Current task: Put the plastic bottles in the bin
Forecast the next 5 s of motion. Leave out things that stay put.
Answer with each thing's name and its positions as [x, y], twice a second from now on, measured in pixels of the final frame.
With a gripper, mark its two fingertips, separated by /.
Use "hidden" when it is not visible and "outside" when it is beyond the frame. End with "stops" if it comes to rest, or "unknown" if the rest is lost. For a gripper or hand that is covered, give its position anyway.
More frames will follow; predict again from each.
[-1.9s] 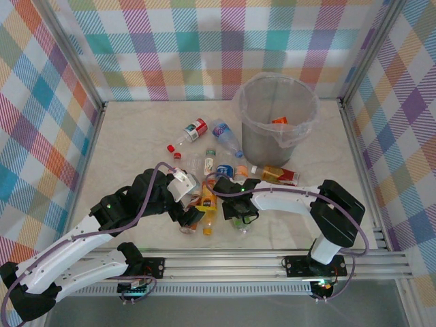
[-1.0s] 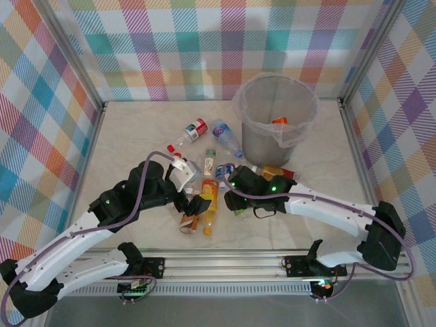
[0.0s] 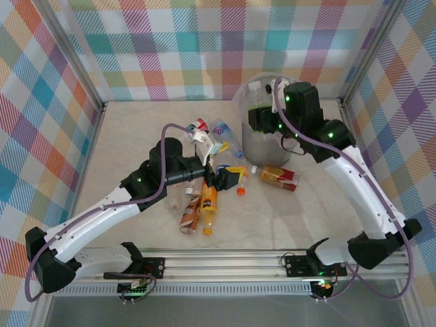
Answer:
clear bottle with green label: [260, 112] [272, 96] [276, 95] [273, 106] [271, 116] hidden hidden hidden hidden hidden hidden
robot's left gripper: [229, 147]/[243, 169] [232, 152]/[244, 175] [233, 155]/[245, 178] [233, 156]/[245, 179] [233, 156]/[245, 180] [233, 156]/[246, 179] [233, 156]/[245, 179] [228, 152]/[242, 177] [220, 158]/[233, 183] [209, 173]/[222, 198] [206, 174]/[220, 197]
robot's right gripper: [252, 113]/[267, 110] [270, 86]/[284, 85] [271, 93]/[284, 93] [266, 108]/[279, 109] [264, 121]/[278, 121] [263, 129]/[278, 129] [265, 123]/[280, 123] [270, 107]/[286, 106] [270, 134]/[288, 130] [256, 163]/[273, 161] [244, 171]/[260, 170]

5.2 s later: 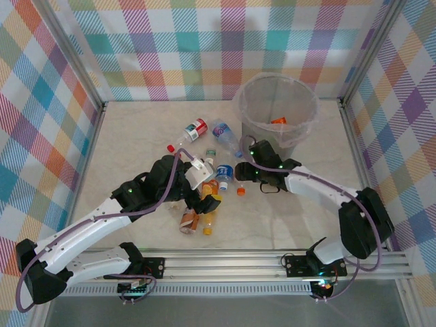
clear bottle with orange cap: [240, 174] [239, 174] [238, 174] [240, 174] [242, 172] [245, 176] [251, 162] [261, 129] [264, 114] [266, 98] [269, 104]
robot's left gripper: [206, 174]/[220, 197] [206, 174]/[220, 197] [206, 174]/[220, 197] [206, 174]/[220, 197] [206, 174]/[220, 197] [209, 169]/[224, 191] [218, 152]/[233, 176] [227, 144]/[242, 167] [221, 143]/[238, 166] [220, 145]/[237, 167] [221, 149]/[237, 172]
robot's right gripper: [239, 172]/[255, 172] [235, 173]/[250, 174] [233, 171]/[247, 171] [234, 172]/[247, 172] [235, 171]/[247, 170] [238, 174]/[250, 172] [244, 157]/[258, 154] [255, 123]/[269, 120] [266, 91]/[280, 90] [261, 88]/[274, 88] [261, 101]/[272, 101]

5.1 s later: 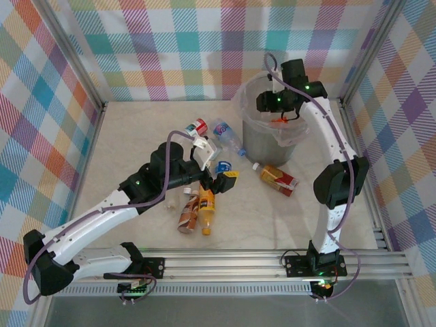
robot's left gripper: [222, 150]/[238, 173] [223, 152]/[238, 176] [223, 152]/[238, 176] [223, 152]/[238, 176] [218, 153]/[233, 177] [196, 168]/[212, 193] [189, 170]/[207, 192] stops
robot's right gripper: [260, 105]/[271, 104] [255, 115]/[269, 115] [254, 115]/[269, 115] [261, 108]/[277, 107] [264, 119]/[280, 117] [249, 152]/[266, 149] [231, 166]/[247, 166] [220, 169]/[236, 171] [216, 161]/[233, 164] [216, 160]/[232, 162] [218, 159]/[230, 161]

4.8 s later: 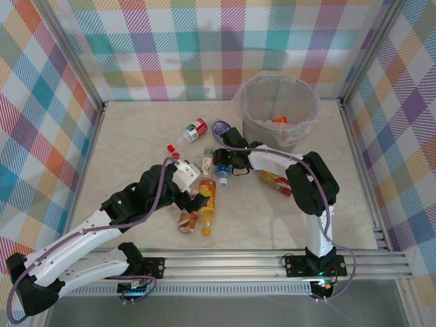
blue-label bottle with white cap: [223, 164] [228, 163] [233, 162] [239, 149] [250, 123] [262, 108] [274, 104] [283, 103] [283, 114] hidden hidden
robot's left gripper: [189, 170]/[208, 192] [189, 170]/[208, 192] [192, 170]/[210, 192] [206, 153]/[224, 176] [220, 143]/[237, 167] [220, 144]/[237, 167] [220, 147]/[237, 170] stops
robot's right gripper: [217, 160]/[230, 161] [221, 160]/[234, 161] [227, 160]/[240, 158] [233, 149]/[248, 144] [238, 117]/[253, 111] [269, 89]/[284, 85] [277, 86]/[291, 85] [278, 99]/[290, 98] [278, 114]/[291, 112] [277, 117]/[295, 115] [278, 105]/[297, 103]

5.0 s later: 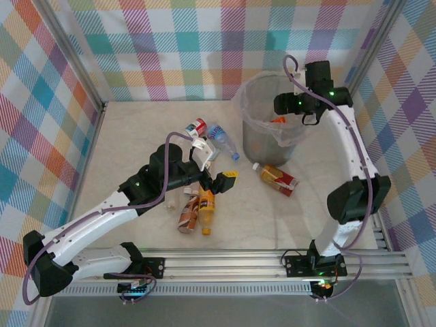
brown coffee bottle: [189, 213] [189, 213] [189, 213] [189, 213] [189, 213] [189, 212] [190, 211] [196, 203] [206, 190] [216, 177] [219, 174]
robot's left gripper: [221, 150]/[237, 173] [219, 153]/[235, 176] [204, 166]/[219, 190] [177, 185]/[197, 202] [171, 205]/[195, 211] [174, 216]/[194, 219] [178, 220]/[195, 222] [182, 221]/[194, 222] [194, 207]/[204, 207] [214, 190]/[220, 192] [218, 187]/[224, 188]
robot's right gripper: [278, 106]/[297, 104] [271, 118]/[290, 116] [257, 158]/[274, 158] [231, 180]/[247, 180] [225, 188]/[243, 184] [226, 198]/[240, 190] [225, 198]/[240, 190] [224, 196]/[240, 190] [224, 182]/[241, 182] [219, 172]/[232, 176] [215, 174]/[224, 177]

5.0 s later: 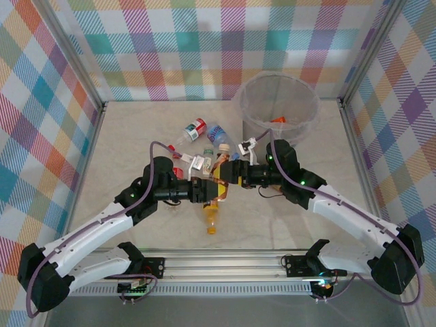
brown coffee bottle: [219, 174] [226, 170] [232, 166] [253, 137] [267, 102] [271, 94] [272, 101] [274, 109] hidden [266, 121] [266, 121]
robot's left gripper: [218, 187]/[224, 188] [219, 186]/[225, 187] [215, 183]/[226, 189] [204, 159]/[216, 179] [207, 143]/[222, 167] [206, 141]/[223, 164] [209, 145]/[226, 166] [209, 146]/[226, 166] [208, 147]/[226, 166] [208, 149]/[226, 168] [207, 150]/[224, 170]
robot's right gripper: [215, 174]/[224, 177] [214, 175]/[221, 178] [219, 174]/[226, 176] [246, 144]/[258, 143] [264, 99]/[279, 97] [268, 90]/[283, 89] [272, 102]/[285, 102] [268, 117]/[281, 117] [265, 122]/[284, 122] [271, 108]/[290, 107] [273, 125]/[293, 123]

